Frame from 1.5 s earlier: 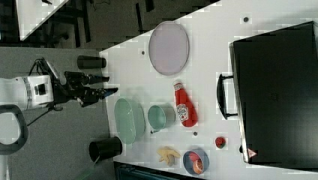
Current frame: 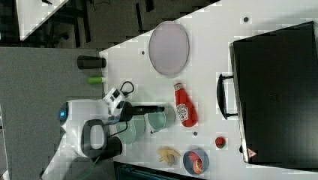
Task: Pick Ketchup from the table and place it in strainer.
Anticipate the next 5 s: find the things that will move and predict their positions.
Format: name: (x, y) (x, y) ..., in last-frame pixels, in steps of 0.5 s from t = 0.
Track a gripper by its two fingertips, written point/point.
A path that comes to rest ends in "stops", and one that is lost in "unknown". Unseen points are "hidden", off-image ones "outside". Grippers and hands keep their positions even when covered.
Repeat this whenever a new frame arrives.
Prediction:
red ketchup bottle: (185, 107) (185, 107) (183, 106) (177, 105) (171, 104) (149, 107) (124, 111) (115, 115) (118, 118) (122, 120) (126, 121)
robot gripper: (164, 109)/(158, 109) (179, 109)/(173, 108) (186, 110)/(180, 108) (182, 110)/(177, 108) (178, 110)/(173, 109) (157, 114)/(152, 113) (132, 119)/(128, 117) (123, 122)/(120, 121) (124, 126)/(121, 124) (118, 119)/(111, 117) (110, 111)/(98, 108)

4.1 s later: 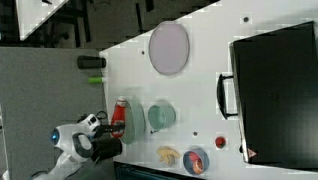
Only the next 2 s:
red ketchup bottle: (119, 119) (123, 120) (127, 122) stops
robot gripper: (125, 126)/(121, 125) (117, 118)/(109, 116) (109, 110)/(96, 107) (120, 104)/(105, 92) (133, 100)/(118, 78)

